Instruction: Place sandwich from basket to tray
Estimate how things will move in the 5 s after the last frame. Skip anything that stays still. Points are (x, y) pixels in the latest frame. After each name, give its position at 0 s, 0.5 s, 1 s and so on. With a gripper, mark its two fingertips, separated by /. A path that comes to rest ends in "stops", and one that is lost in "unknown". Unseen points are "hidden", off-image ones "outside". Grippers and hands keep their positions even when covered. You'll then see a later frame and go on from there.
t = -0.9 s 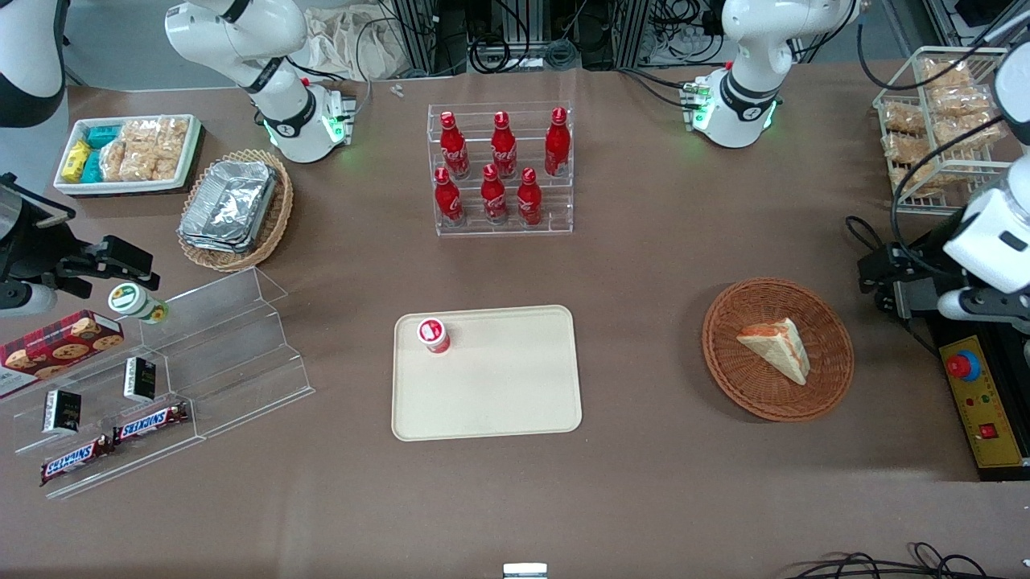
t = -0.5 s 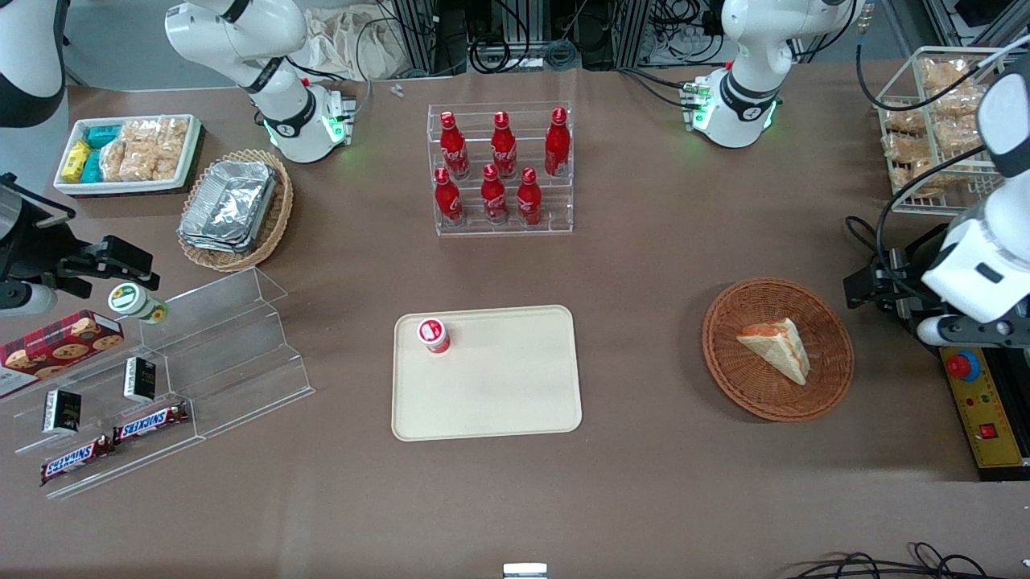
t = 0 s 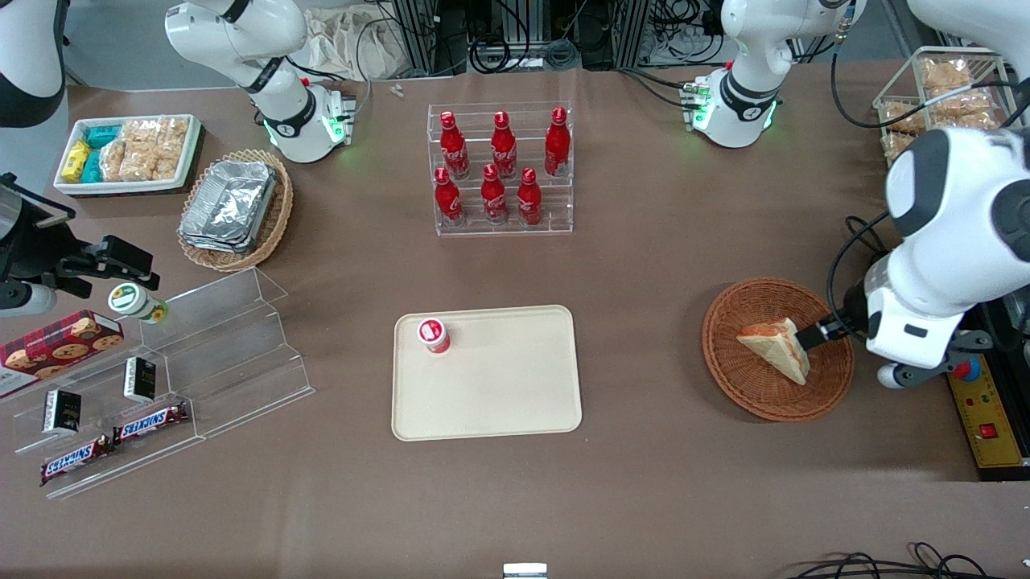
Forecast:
triangular sandwich: (777, 347) (777, 347) (777, 347) (777, 347) (777, 347) (794, 351) (833, 334) (746, 336) (616, 350) (546, 358) (548, 361)
gripper: (805, 345)/(855, 321) (790, 367)/(815, 329) (792, 361)/(813, 323) (777, 354)/(796, 317) (770, 357)/(782, 330) (778, 360)/(784, 345) (835, 337)/(843, 328) (776, 313)/(790, 309) (597, 333)/(608, 332) (537, 341)/(547, 341) (542, 349)/(552, 349)

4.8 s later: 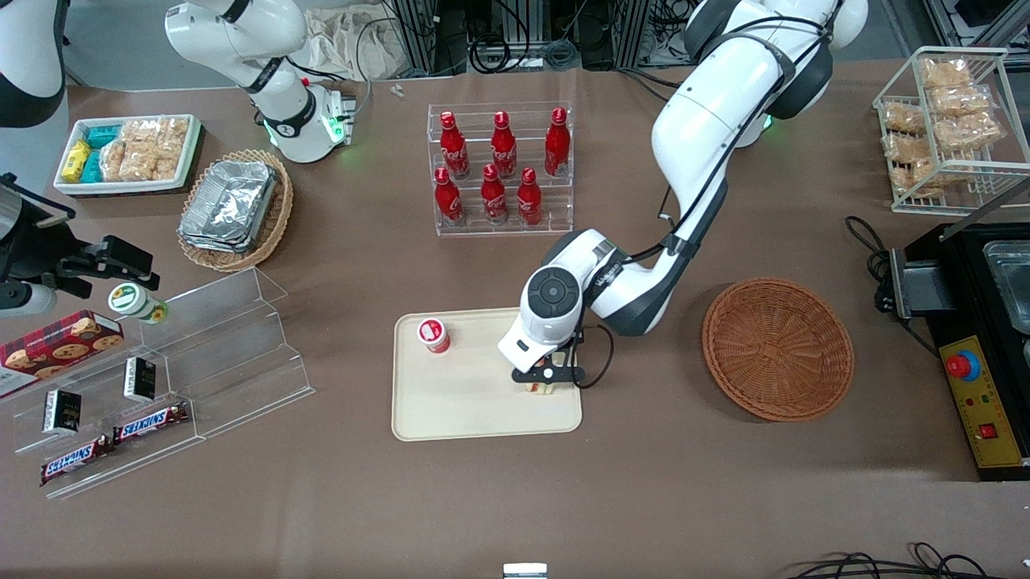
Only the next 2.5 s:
gripper: (540, 348)/(550, 347) (547, 351)/(562, 351) (542, 363)/(587, 359) (657, 357)/(716, 350) (814, 318)/(878, 316) (832, 274)/(895, 277)

